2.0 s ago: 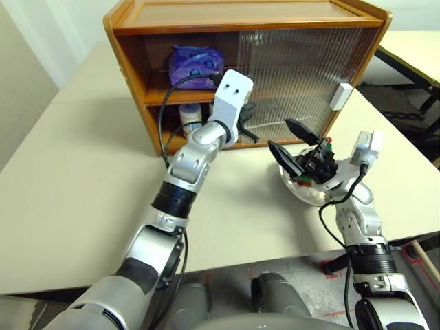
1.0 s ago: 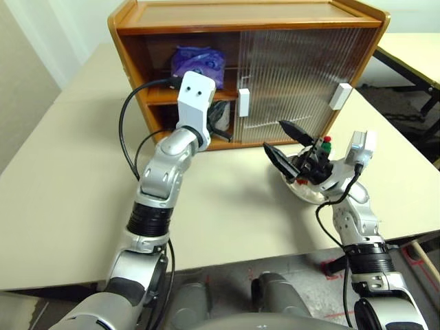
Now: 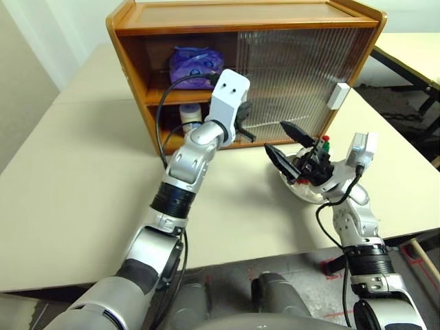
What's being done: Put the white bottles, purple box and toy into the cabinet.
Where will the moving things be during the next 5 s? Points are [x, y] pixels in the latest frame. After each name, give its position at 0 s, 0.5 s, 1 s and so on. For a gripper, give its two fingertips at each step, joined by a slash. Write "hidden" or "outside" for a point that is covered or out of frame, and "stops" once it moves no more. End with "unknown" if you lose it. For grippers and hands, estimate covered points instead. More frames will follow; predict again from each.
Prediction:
ribbed glass sliding door: [287, 87] [285, 87] [286, 87] [287, 87] [287, 87] [281, 87] [269, 88] [245, 89] [220, 91] [200, 91] [189, 92]
ribbed glass sliding door: [294, 87] [292, 87] [293, 87] [295, 87] [296, 87] [291, 87] [284, 86] [284, 86] [284, 86] [284, 86] [287, 87]
left gripper: [243, 101]/[251, 103] [232, 98]/[240, 101] [249, 100]/[256, 103] [265, 102]/[272, 104] [251, 100]/[262, 104] [240, 100]/[250, 103] [223, 100]/[232, 103] [199, 101]/[209, 104] [175, 102]/[185, 105] [156, 104]/[166, 106] [144, 105]/[159, 107]
right gripper: [264, 144]/[280, 122] [262, 145]/[277, 122] [262, 145]/[277, 123] [261, 146]/[276, 124] [261, 147]/[276, 125] [261, 148]/[276, 124] [262, 148]/[277, 125] [261, 149]/[276, 126] [260, 150]/[275, 126] stops

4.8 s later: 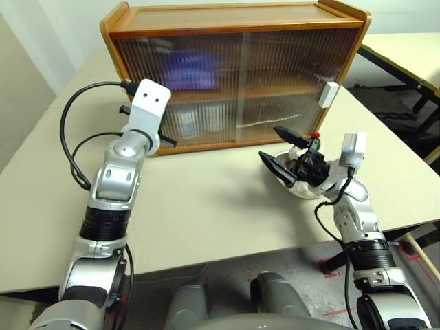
ribbed glass sliding door: [188, 92] [192, 91] [197, 90] stops
ribbed glass sliding door: [285, 87] [291, 87] [301, 87] [305, 87] [306, 87] [303, 87] [295, 87] [285, 87] [271, 87] [255, 88] [239, 88]
white plush toy with green hat: [301, 169] [305, 171] [313, 174] [316, 176] [317, 176] [317, 176] [316, 176] [316, 176] [314, 175] [312, 174] [310, 174]
steel bowl: [303, 175] [307, 176] [314, 180] [317, 181] [318, 182] [317, 182] [316, 181] [316, 181] [315, 181] stops
left gripper: [144, 105]/[155, 107] [145, 105]/[164, 107] [178, 118]/[200, 129] [192, 138]/[213, 158] [195, 148]/[215, 172] [196, 149]/[215, 173] [193, 150]/[214, 173] stops
right gripper: [258, 151]/[273, 127] [258, 153]/[272, 128] [308, 122]/[316, 111] [359, 97]/[364, 92] [369, 94]/[372, 90] [355, 97]/[358, 93] [344, 95]/[347, 91] [335, 93]/[338, 89] [320, 94]/[322, 90] [302, 97]/[304, 93] [285, 98]/[287, 95]

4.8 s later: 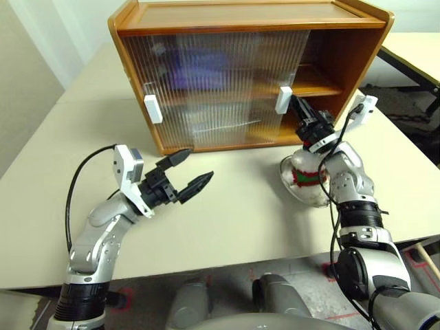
ribbed glass sliding door: [197, 90] [197, 90] [196, 90] [200, 90] [211, 88] [214, 88] stops
ribbed glass sliding door: [244, 88] [231, 89] [218, 89] [219, 89] [225, 87] stops
white plush toy with green hat: [310, 174] [309, 173] [309, 173] [313, 174] [323, 176] [324, 177] [324, 177] [329, 153] [335, 124] [337, 94] [331, 74]
steel bowl: [312, 181] [312, 180] [311, 180] [315, 181] [324, 183] stops
left gripper: [192, 149]/[214, 171] [192, 149]/[214, 172] [193, 149]/[214, 172] [193, 149]/[214, 173] [192, 151]/[212, 174] [195, 152]/[214, 178] [193, 142]/[213, 166] [193, 138]/[213, 161] stops
right gripper: [289, 98]/[292, 95] [278, 99]/[280, 96] [266, 99]/[268, 96] [278, 107]/[280, 102] [339, 143]/[345, 133] [338, 190]/[346, 183] [330, 182]/[340, 174] [334, 154]/[343, 146] [343, 122]/[350, 116] [345, 90]/[352, 86] [337, 68]/[345, 64]

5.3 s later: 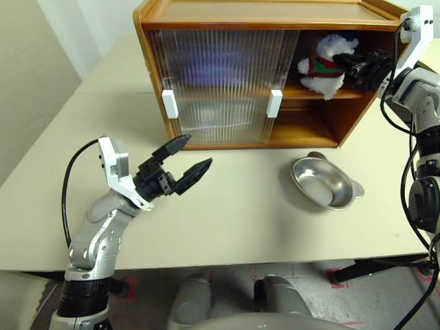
white plush toy with green hat: [327, 65] [318, 62] [327, 68] [322, 67] [322, 67] [322, 67] [322, 67] [325, 68] [318, 66] stops
steel bowl: [325, 182] [327, 184] [331, 186] [328, 184] [328, 184] [325, 182] [323, 180] [317, 156] [311, 134] [303, 123] [297, 117]
right gripper: [333, 58]/[340, 54] [344, 52]/[366, 43] [368, 129]/[373, 128] [381, 190]/[374, 180] [363, 199]/[356, 184] [357, 185]/[352, 175] [351, 171]/[348, 165] [346, 149]/[344, 144] [338, 131]/[337, 126] [326, 125]/[326, 120] [317, 123]/[318, 119]

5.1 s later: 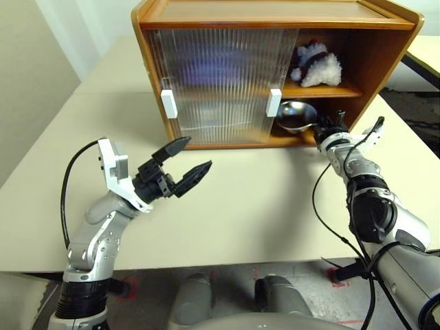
ribbed glass sliding door: [228, 87] [228, 87] [230, 87] [225, 88] [231, 87] [231, 87] [232, 87] [243, 88] [258, 88] [275, 88] [304, 87]
right gripper: [316, 123]/[317, 119] [312, 124]/[318, 114] [307, 120]/[310, 113] [296, 154]/[296, 149] [264, 141]/[263, 138] [256, 119]/[256, 116] [262, 107]/[263, 104] [272, 105]/[274, 101] [287, 102]/[289, 99] [305, 100]/[307, 97] [334, 98]/[336, 95]

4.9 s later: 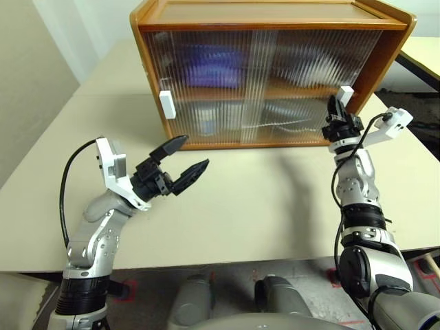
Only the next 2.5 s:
ribbed glass sliding door: [300, 87] [319, 87] [319, 88] [316, 88] [317, 87] [322, 83]
white plush toy with green hat: [313, 66] [317, 67] [317, 67] [314, 66] [316, 66] [321, 61]
left gripper: [189, 135]/[209, 159] [189, 135]/[210, 159] [153, 134]/[178, 147] [116, 142]/[145, 144] [104, 148]/[134, 148] [102, 157]/[133, 156]
right gripper: [329, 98]/[332, 95] [351, 97]/[354, 93] [330, 127]/[336, 125] [350, 145]/[364, 148] [367, 151]/[386, 150] [364, 153]/[383, 152]

